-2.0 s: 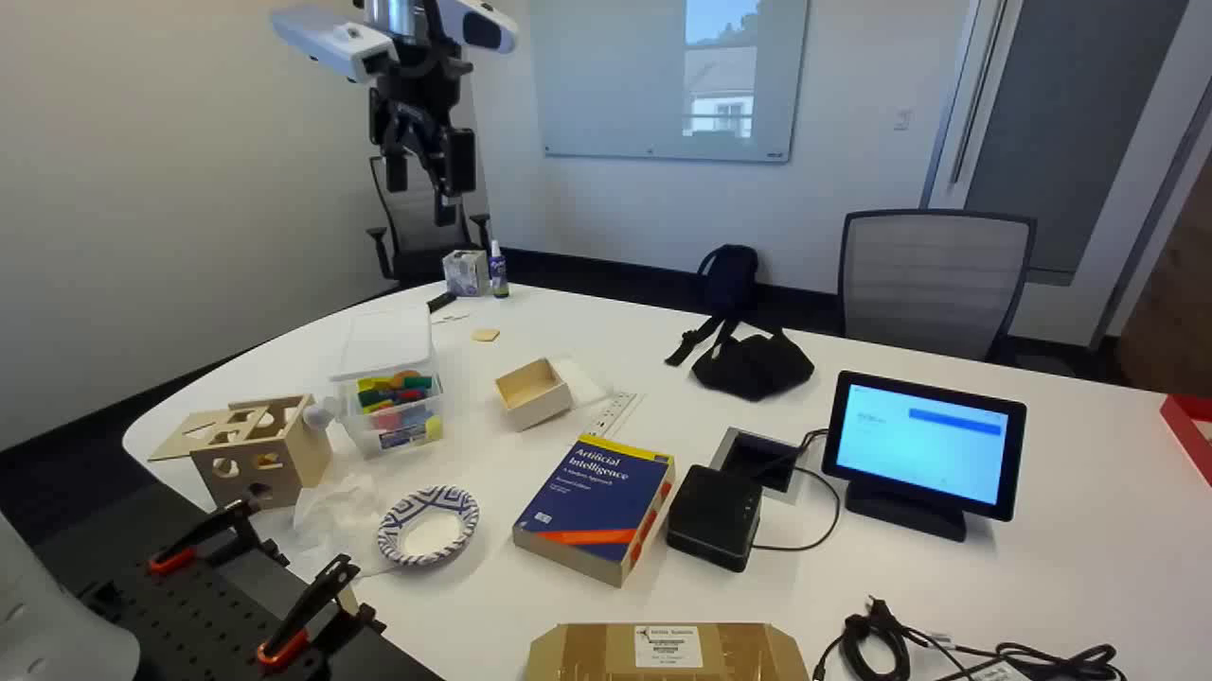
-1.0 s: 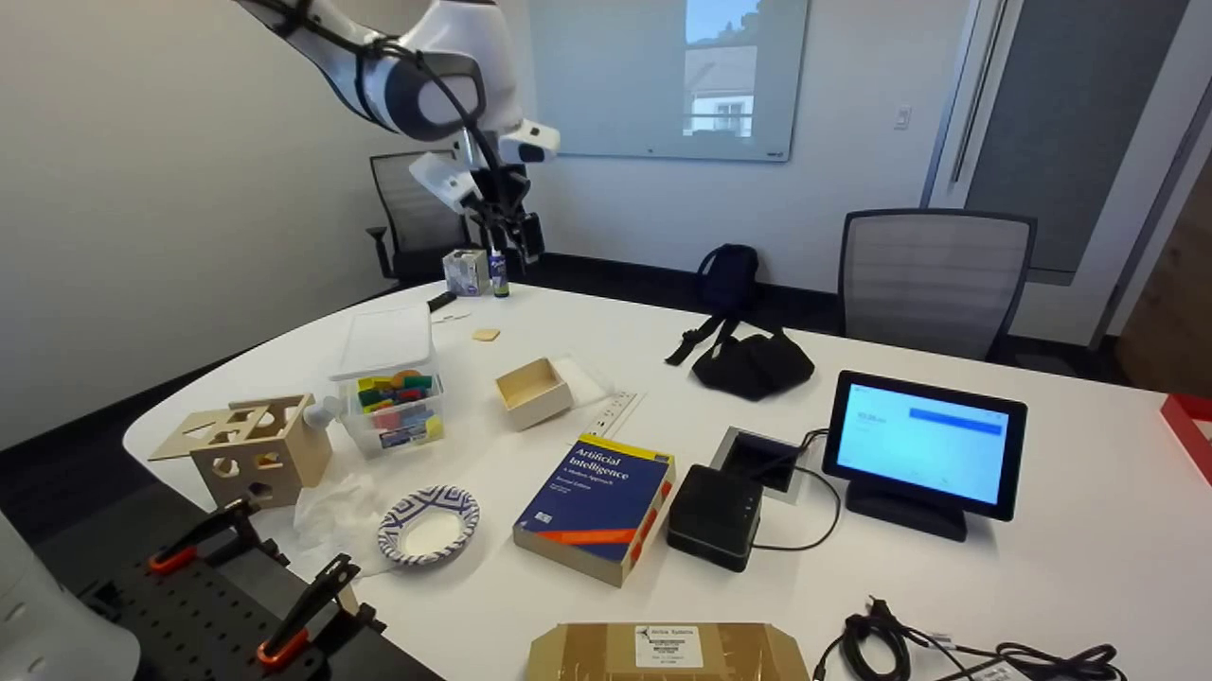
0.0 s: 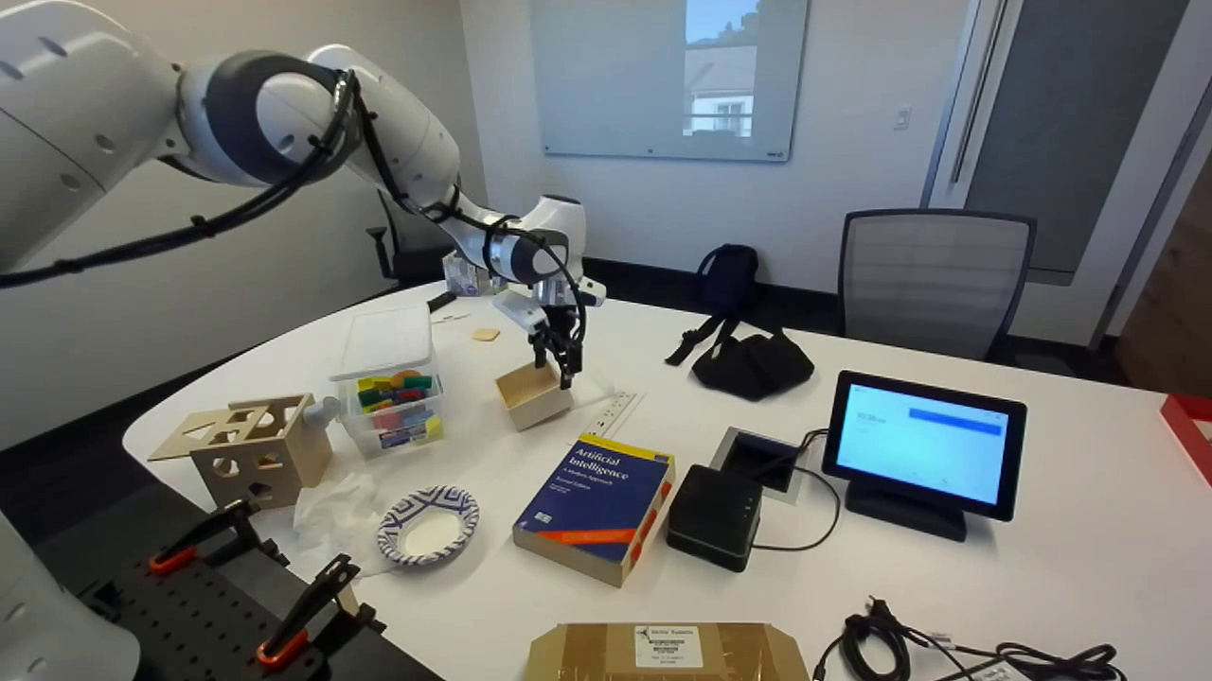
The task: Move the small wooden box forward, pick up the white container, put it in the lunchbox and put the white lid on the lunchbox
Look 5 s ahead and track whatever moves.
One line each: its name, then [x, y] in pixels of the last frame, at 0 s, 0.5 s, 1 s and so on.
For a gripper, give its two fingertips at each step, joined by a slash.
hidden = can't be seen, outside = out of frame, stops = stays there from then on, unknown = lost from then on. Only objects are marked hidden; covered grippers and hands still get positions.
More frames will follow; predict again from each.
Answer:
small wooden box: [534, 393] [534, 393] [532, 393] [527, 398] [523, 412] [519, 425] [513, 438] [508, 446] stops
gripper: [566, 387]/[542, 368] [560, 406]/[537, 387] [553, 417]/[544, 409] [547, 400]/[545, 398] [564, 401]/[562, 400] [545, 436]/[543, 434] [533, 456]/[531, 454] [518, 447]/[505, 435] [439, 416]/[414, 392] [402, 415]/[370, 396] [393, 422]/[360, 406]

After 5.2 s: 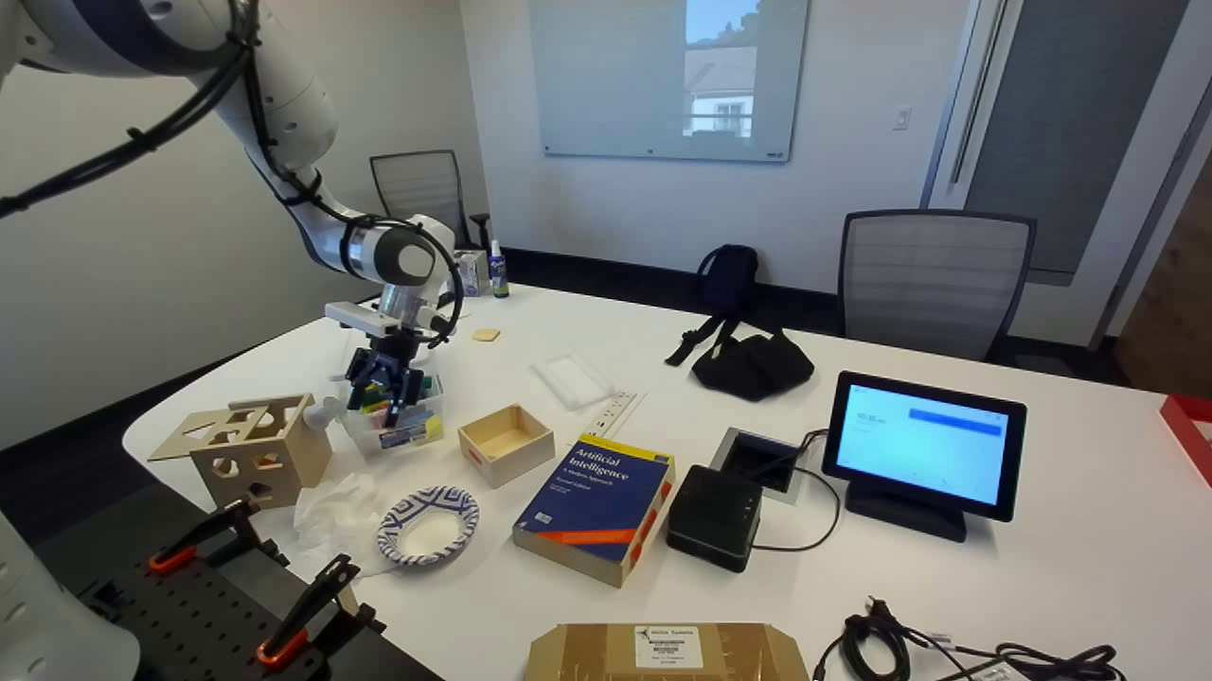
small white container: [322, 412] [320, 405] [319, 405] [319, 405] [317, 406] [319, 404] [322, 401] [323, 401] [324, 401] [323, 396] [341, 378]
gripper: [388, 427]/[355, 411] [359, 432]/[335, 414] [326, 416]/[313, 394] [329, 414]/[314, 396] [325, 406]/[304, 394] [330, 405]/[308, 394] [338, 398]/[315, 387] [344, 403]/[329, 396] [342, 401]/[335, 398] [343, 400]/[336, 397] [349, 372]/[343, 368]

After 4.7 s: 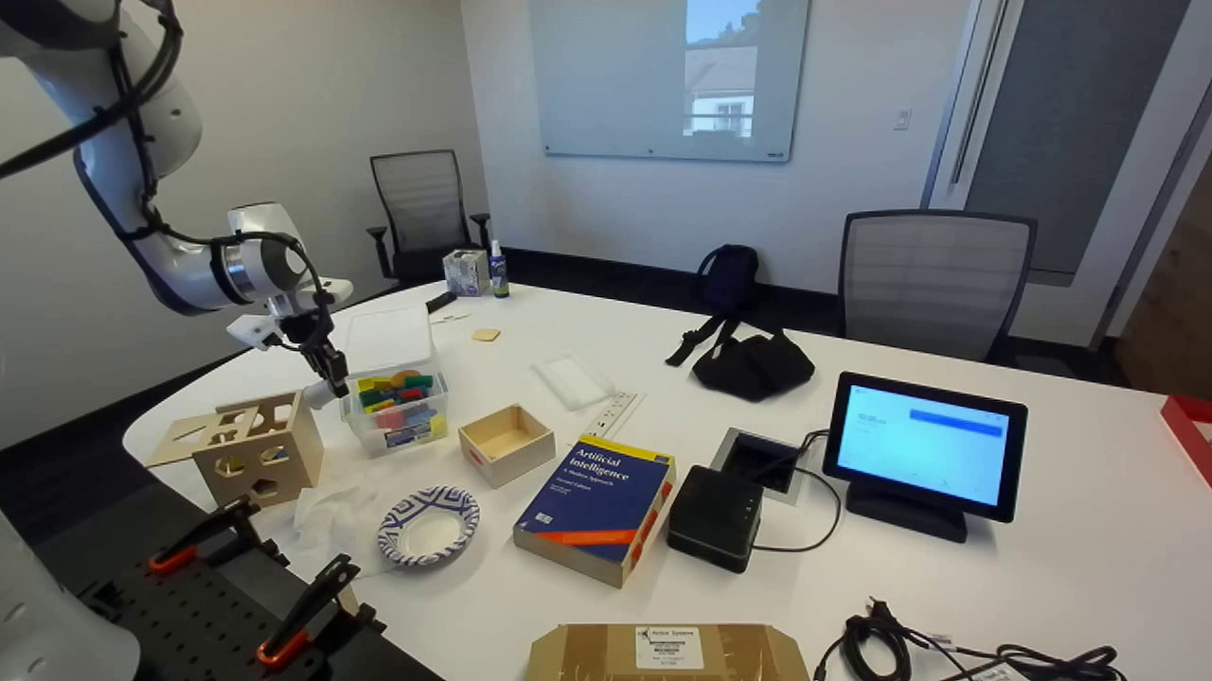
small white container: [322, 393] [357, 364] [376, 357] [386, 362] [396, 366] hidden hidden hidden hidden hidden hidden
gripper: [344, 394]/[337, 390] [371, 357]/[365, 353] [394, 362]/[389, 358] [389, 369]/[378, 361] [406, 371]/[387, 355] [401, 371]/[369, 352] [392, 378]/[358, 354] [398, 379]/[365, 356] [410, 380]/[380, 356] [414, 377]/[384, 354] [408, 366]/[392, 352]

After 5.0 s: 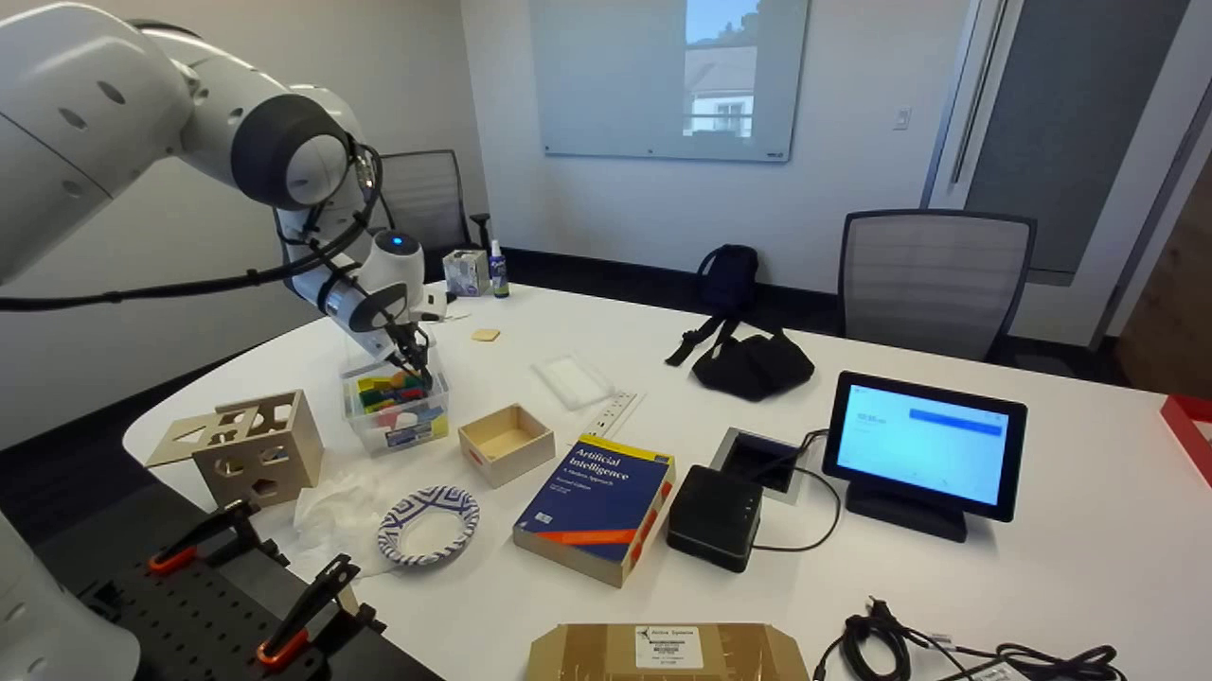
clear lunchbox with colorful blocks: [398, 405] [397, 405] [392, 411] [398, 413] [398, 414] [398, 415] [399, 416] [400, 418] [400, 424] stops
white lid: [386, 342] [386, 345] [388, 348] [398, 349] [397, 353] [395, 357] [392, 359] [392, 362] [396, 365] [401, 368] [405, 375]
gripper: [408, 366]/[392, 352] [393, 359]/[387, 353] [396, 364]/[391, 358] [405, 368]/[400, 363] [405, 372]/[400, 366] [402, 378]/[397, 372] [394, 383]/[390, 377] [391, 382]/[387, 376] [391, 383]/[388, 376] [401, 393]/[397, 384] [396, 420]/[390, 387]

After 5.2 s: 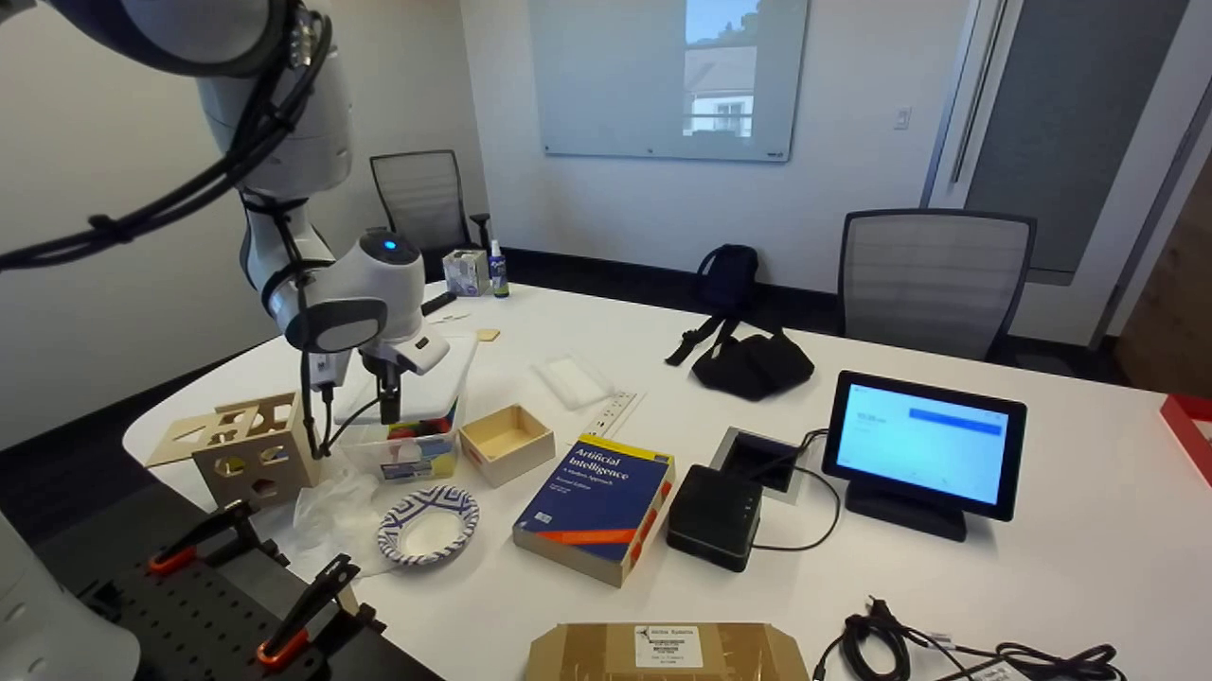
white lid: [407, 380] [407, 380] [407, 380] [406, 382] [405, 383] [403, 384] [401, 387] [400, 396] [401, 397] [402, 400] [416, 405]
gripper: [391, 422]/[387, 381] [380, 410]/[373, 372] [398, 388]/[381, 358] [411, 393]/[394, 366] [414, 405]/[398, 379] [407, 412]/[395, 387] [406, 417]/[400, 393] [410, 423]/[409, 399] [409, 426]/[412, 402] [408, 427]/[415, 404] [420, 428]/[428, 406]

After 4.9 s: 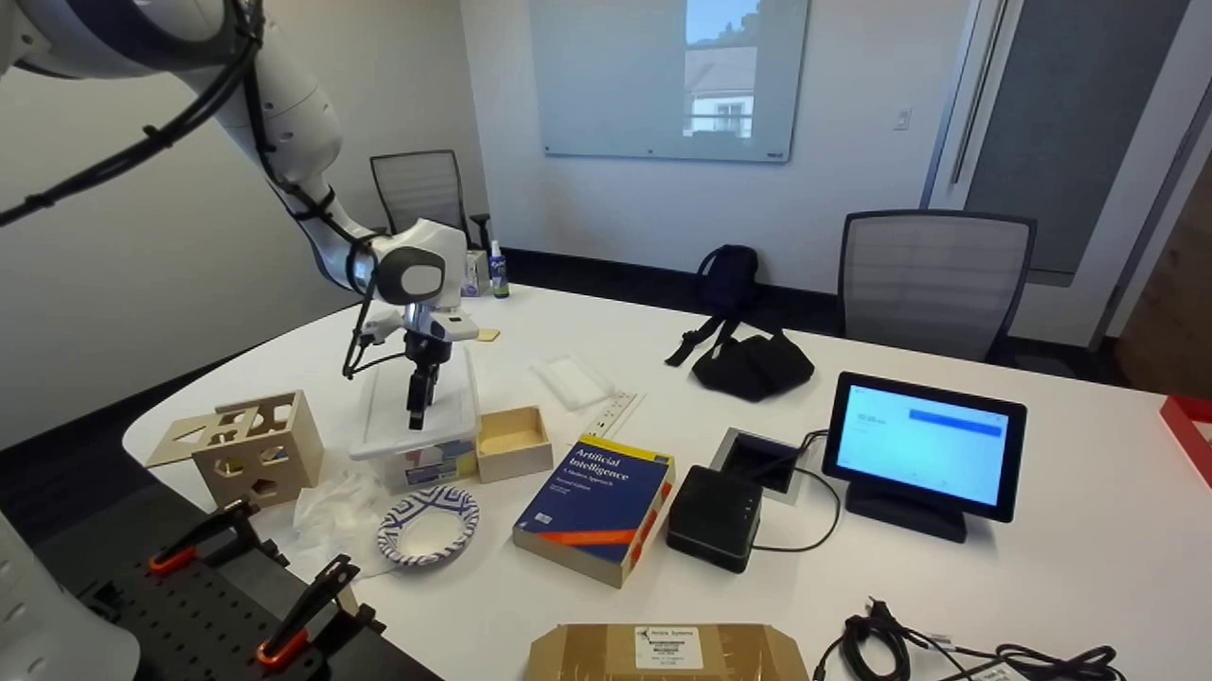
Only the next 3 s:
clear lunchbox with colorful blocks: [419, 437] [426, 437] [430, 433] [435, 428] [404, 417] [384, 411] [383, 411]
white lid: [415, 405] [422, 405] [426, 401] [431, 396] [400, 389] [378, 381] [377, 378]
gripper: [418, 428]/[427, 406] [426, 431]/[433, 412] [441, 439]/[441, 419] [446, 434]/[439, 415] [412, 419]/[394, 402] [389, 404]/[368, 393] [366, 362]/[344, 357]

